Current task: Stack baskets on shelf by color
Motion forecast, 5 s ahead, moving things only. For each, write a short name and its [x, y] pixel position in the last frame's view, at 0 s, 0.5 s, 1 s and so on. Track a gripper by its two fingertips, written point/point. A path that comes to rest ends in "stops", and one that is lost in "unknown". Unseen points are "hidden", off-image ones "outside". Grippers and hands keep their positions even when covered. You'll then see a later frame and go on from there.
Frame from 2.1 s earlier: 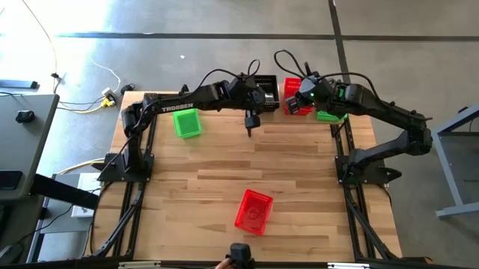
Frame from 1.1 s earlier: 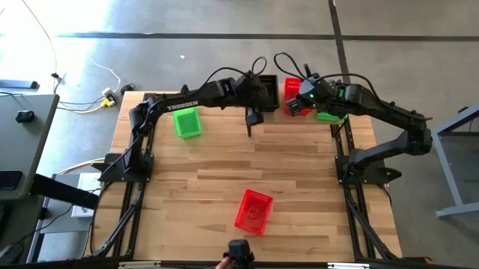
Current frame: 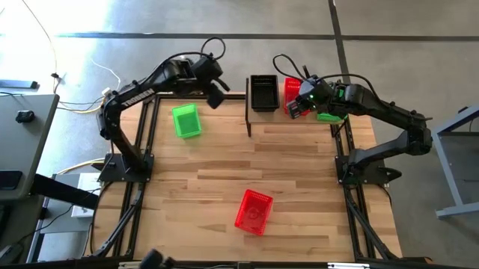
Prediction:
green plastic basket: [186, 121] [186, 121] [186, 121] [186, 121] [186, 121] [186, 121] [190, 122] [198, 124] [207, 127] [211, 135] [213, 140]
robot's left gripper: [207, 80]/[213, 86] [184, 97]/[190, 102] [175, 115]/[182, 119] [171, 122]/[178, 124] [173, 125]/[180, 127] [173, 128]/[177, 128] [178, 129]/[178, 129] [185, 128]/[185, 128] [198, 127]/[198, 127] [199, 136]/[199, 136] [200, 141]/[200, 141]
robot's right gripper: [295, 98]/[301, 96] [295, 99]/[300, 97] [294, 100]/[300, 97] [294, 100]/[300, 97] [294, 101]/[299, 98] [293, 102]/[298, 99] [290, 107]/[294, 103] [273, 119]/[275, 113] [262, 135]/[262, 128] [241, 164]/[240, 157] [231, 180]/[230, 172]

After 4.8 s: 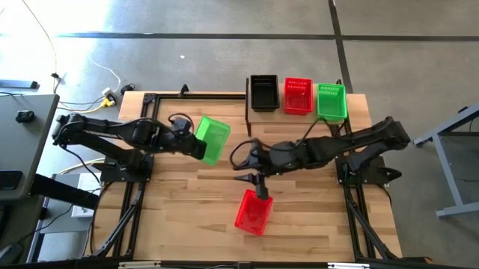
green plastic basket: [211, 140] [216, 140] [220, 139] [224, 139] [229, 139] [234, 140] [236, 142] [242, 148] [250, 152] [261, 147] [284, 128]
robot's left gripper: [198, 140]/[198, 140] [203, 142]/[203, 142] [209, 144]/[209, 144] [214, 144]/[214, 144] [218, 143]/[218, 143] [223, 147]/[223, 147] [224, 148]/[225, 148] [223, 152]/[228, 155] [223, 147]/[228, 151] [219, 136]/[223, 141] [215, 123]/[219, 127]
robot's right gripper: [234, 177]/[234, 170] [228, 178]/[227, 171] [226, 172]/[224, 165] [225, 163]/[225, 157] [230, 161]/[230, 154] [232, 160]/[232, 156] [234, 160]/[234, 160] [240, 164]/[240, 163] [246, 177]/[246, 177] [256, 172]/[256, 172] [283, 150]/[283, 150]

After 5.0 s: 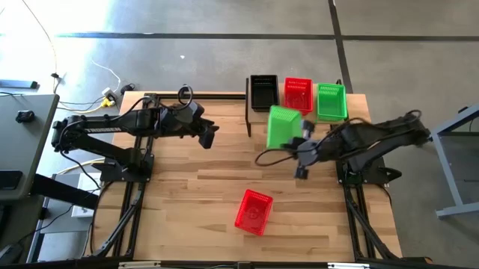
green plastic basket: [284, 128] [323, 100] [335, 96] [334, 97] [333, 97] [332, 98] stops
robot's left gripper: [215, 123]/[219, 127] [213, 117]/[218, 121] [214, 111]/[219, 114] [215, 107]/[220, 110] [215, 103]/[220, 107] stops
robot's right gripper: [283, 150]/[283, 150] [318, 122]/[318, 122] [335, 113]/[335, 113] [336, 116]/[336, 116] [332, 112]/[332, 112] [333, 112]/[333, 112] [333, 110]/[333, 110] [332, 111]/[332, 111] [332, 112]/[333, 107] [335, 113]/[337, 108] [331, 118]/[332, 113]

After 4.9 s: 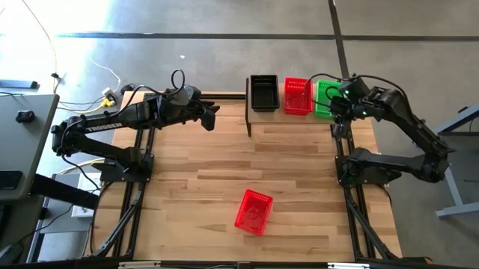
robot's left gripper: [215, 103]/[220, 106] [215, 103]/[220, 106] [215, 103]/[219, 107] [203, 111]/[208, 115] [195, 119]/[200, 123] [195, 126]/[200, 130] [191, 129]/[196, 134] [191, 129]/[196, 134] [190, 129]/[194, 134] stops
robot's right gripper: [332, 118]/[334, 113] [333, 116]/[335, 111] [335, 116]/[338, 111] [329, 114]/[332, 109] [302, 131]/[304, 126] [266, 158]/[267, 152] [245, 189]/[245, 184] [234, 211]/[235, 205] [238, 230]/[239, 223] [243, 237]/[244, 231] [247, 234]/[249, 228]

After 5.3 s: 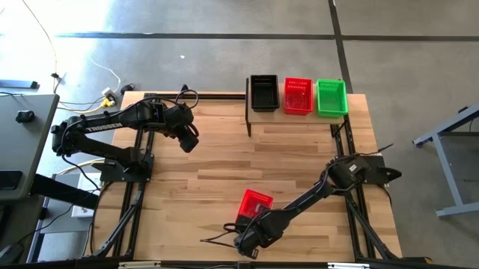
red plastic basket: [254, 211] [260, 194] [266, 177] [287, 140] [303, 111] [305, 87] [302, 87] [301, 92] [302, 91] [299, 95] [299, 95]
robot's right gripper: [249, 235]/[251, 230] [253, 227]/[253, 227] [264, 201]/[264, 201] [283, 165]/[283, 165] [306, 130]/[306, 130] [306, 107]/[306, 107] [301, 107]/[301, 107] [303, 107]/[303, 107] [303, 106]/[303, 106] [302, 104]/[303, 99] [303, 103]/[304, 99]

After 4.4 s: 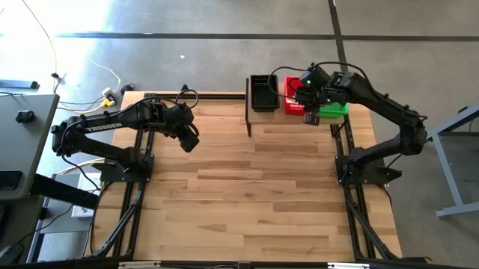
robot's left gripper: [188, 131]/[192, 135] [188, 131]/[192, 135] [191, 132]/[195, 138] [196, 143]/[198, 149] [190, 151]/[190, 156] stops
robot's right gripper: [302, 106]/[303, 101] [302, 104]/[303, 99] [300, 106]/[302, 102] [287, 113]/[288, 110] [266, 108]/[268, 105] [275, 103]/[277, 100] [318, 104]/[320, 100] [311, 124]/[312, 120] [304, 140]/[305, 137] [304, 146]/[304, 142] [302, 146]/[303, 143]

